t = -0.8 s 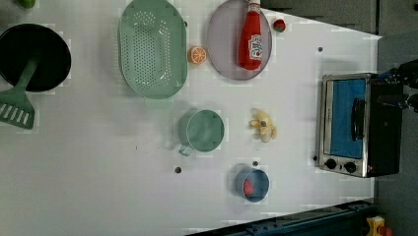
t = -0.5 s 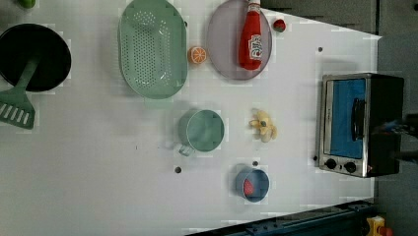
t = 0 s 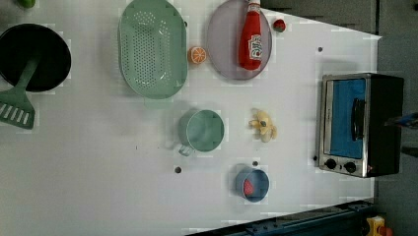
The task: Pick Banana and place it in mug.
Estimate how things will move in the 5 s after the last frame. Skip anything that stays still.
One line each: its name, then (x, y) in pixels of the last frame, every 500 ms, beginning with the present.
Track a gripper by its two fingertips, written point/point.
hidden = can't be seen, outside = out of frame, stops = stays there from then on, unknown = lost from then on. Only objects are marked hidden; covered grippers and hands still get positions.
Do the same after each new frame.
peeled yellow toy banana: (263, 125) (263, 125) (263, 125) (263, 125) (263, 125) (273, 125) (310, 124) (314, 130) (279, 147) (231, 145) (204, 135)
black robot gripper: (384, 124)/(400, 150) (313, 124)/(332, 141) (296, 126)/(310, 138) (279, 128)/(288, 135) (262, 130)/(266, 132) (273, 129)/(278, 130) (311, 131)/(315, 132) (315, 138)/(320, 140) (279, 154)/(284, 155) (229, 153)/(235, 154) (202, 142)/(208, 142)

